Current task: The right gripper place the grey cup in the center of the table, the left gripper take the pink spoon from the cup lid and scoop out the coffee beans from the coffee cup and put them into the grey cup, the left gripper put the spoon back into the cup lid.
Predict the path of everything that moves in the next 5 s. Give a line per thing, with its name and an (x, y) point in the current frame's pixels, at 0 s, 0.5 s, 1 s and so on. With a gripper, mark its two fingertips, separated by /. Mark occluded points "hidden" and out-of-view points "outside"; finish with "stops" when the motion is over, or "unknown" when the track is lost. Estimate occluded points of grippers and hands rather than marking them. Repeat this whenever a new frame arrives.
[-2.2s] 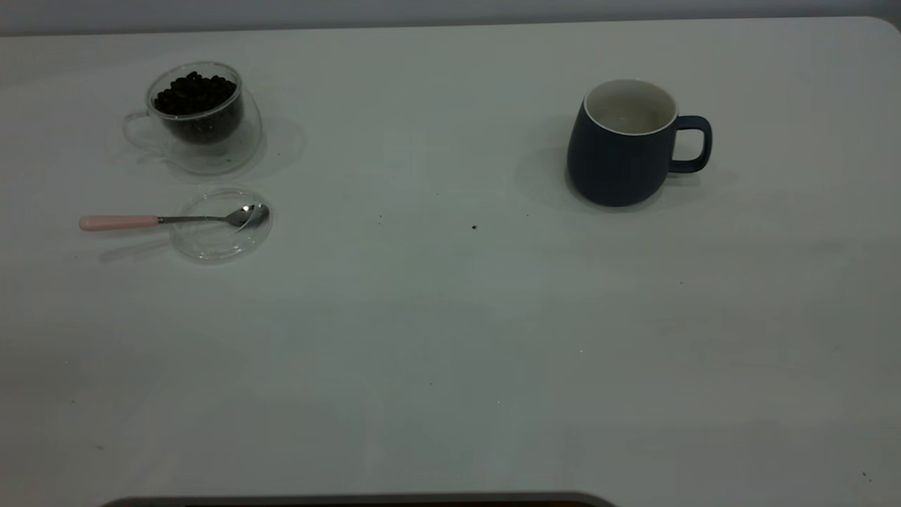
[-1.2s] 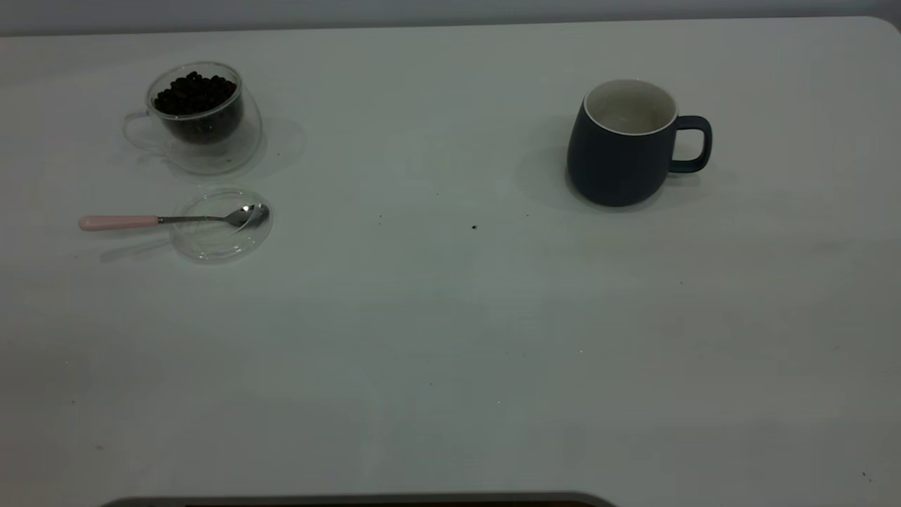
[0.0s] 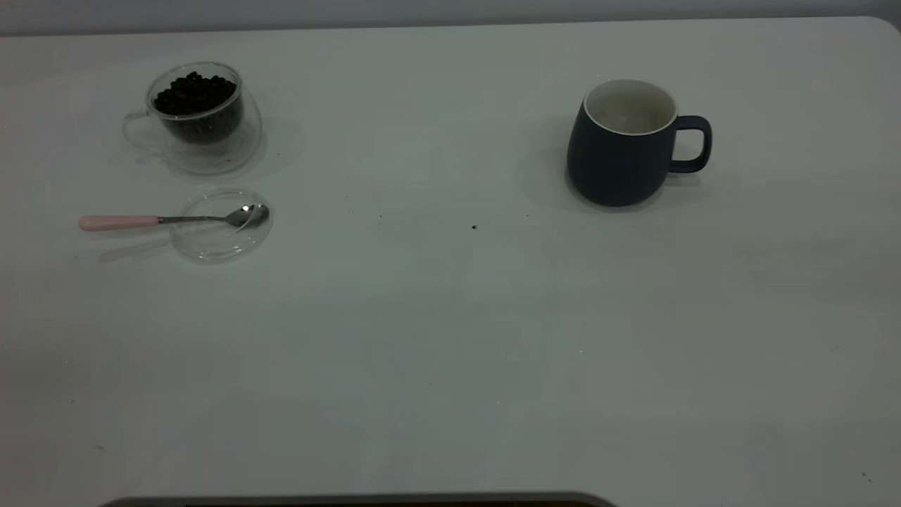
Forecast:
dark grey mug: (631, 142) (631, 142) (631, 142) (621, 142) (605, 141) (479, 160) (434, 169) stops
robot's right gripper: outside outside (835, 149)/(856, 98) (748, 148)/(753, 99) (660, 167)/(658, 118) (519, 176)/(523, 125) (476, 137)/(489, 86) outside outside outside outside

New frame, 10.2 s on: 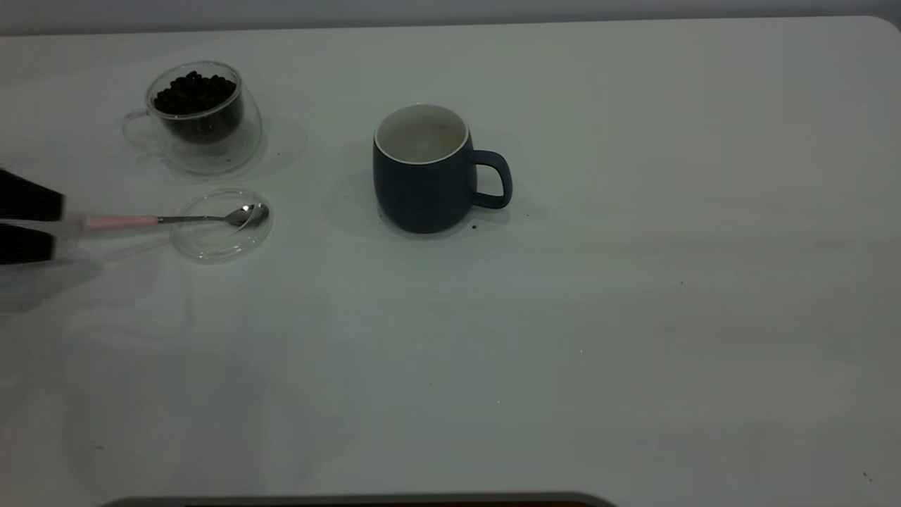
pink-handled spoon: (175, 218) (175, 218) (175, 218) (168, 214) (151, 208) (132, 197) (97, 86) (116, 34) (138, 77) (141, 87) (121, 96)
robot's left gripper: (40, 248)/(50, 209) (114, 245)/(125, 207) (126, 225)/(132, 196) (128, 214)/(131, 196) (130, 204)/(131, 196) (73, 187)/(74, 180) (23, 47)/(24, 41) (65, 0)/outside (94, 53)/(99, 52) (99, 65)/(105, 61) (81, 80)/(86, 74)

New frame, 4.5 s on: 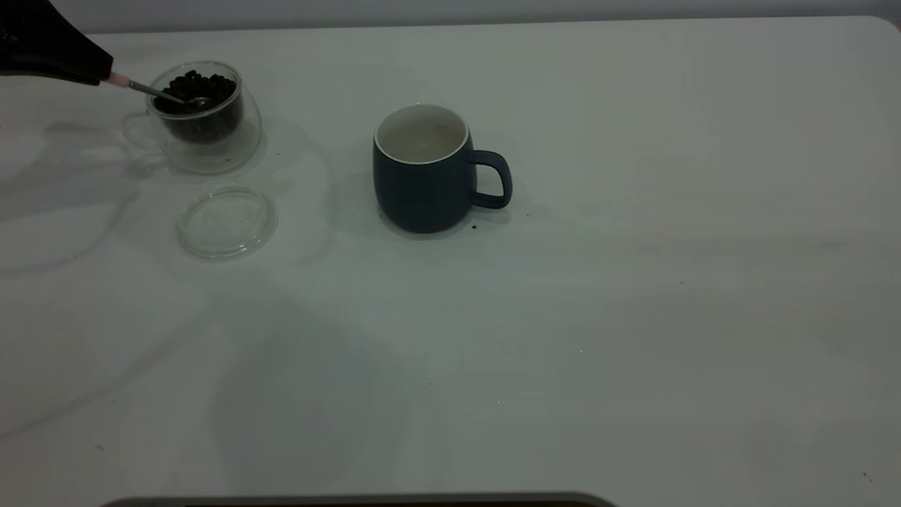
pink-handled spoon: (141, 87) (121, 96) (128, 97) (120, 92) (118, 98) (111, 99) (105, 95) (130, 69) (169, 31) (228, 39) (289, 52)
robot's left gripper: (100, 66)/(105, 62) (80, 80)/(85, 74) (85, 91)/(88, 83) (77, 85)/(78, 77) (73, 98)/(73, 89) (64, 101)/(63, 91) (62, 101)/(61, 92) (48, 64)/(47, 54) (115, 28)/(114, 18) (226, 21)/(227, 10) (272, 33)/(273, 23)

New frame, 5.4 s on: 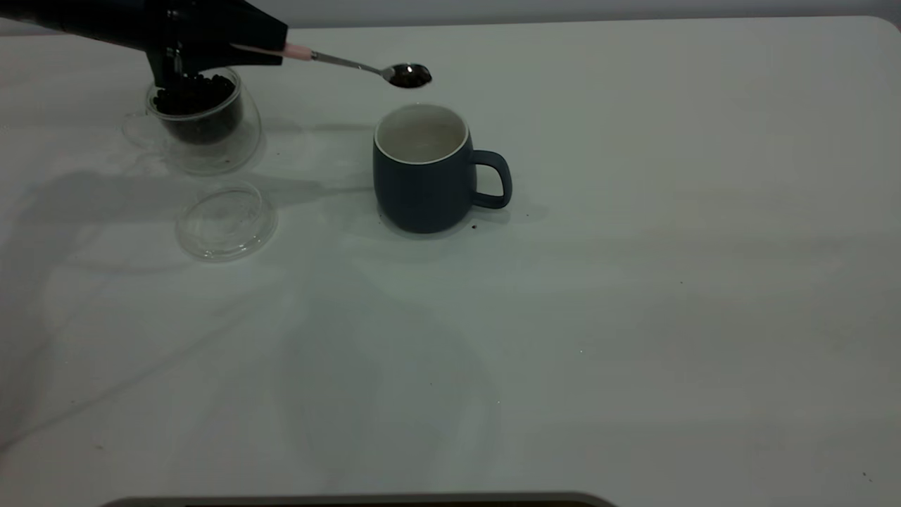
pink-handled spoon: (332, 61) (353, 80) (342, 90) (291, 66) (240, 42) (173, 82) (96, 165) (130, 214) (163, 220) (184, 213) (183, 217)
robot's left gripper: (284, 48)/(286, 39) (305, 64)/(307, 56) (300, 73)/(303, 68) (303, 66)/(304, 65) (226, 6)/(227, 1) (69, 68)/(68, 59) (23, 159)/(23, 150) (64, 214)/(65, 206) (109, 223)/(111, 216) (132, 217)/(135, 210) (128, 226)/(136, 207)

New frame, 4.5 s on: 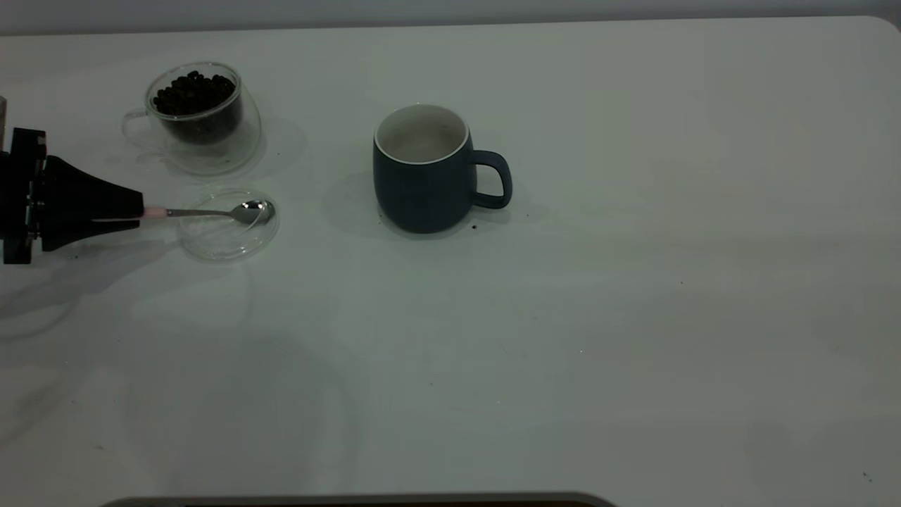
robot's left gripper: (132, 217)/(135, 210) (128, 227)/(137, 207) (113, 209)/(127, 189) (61, 103)/(81, 86) outside outside outside outside outside outside outside

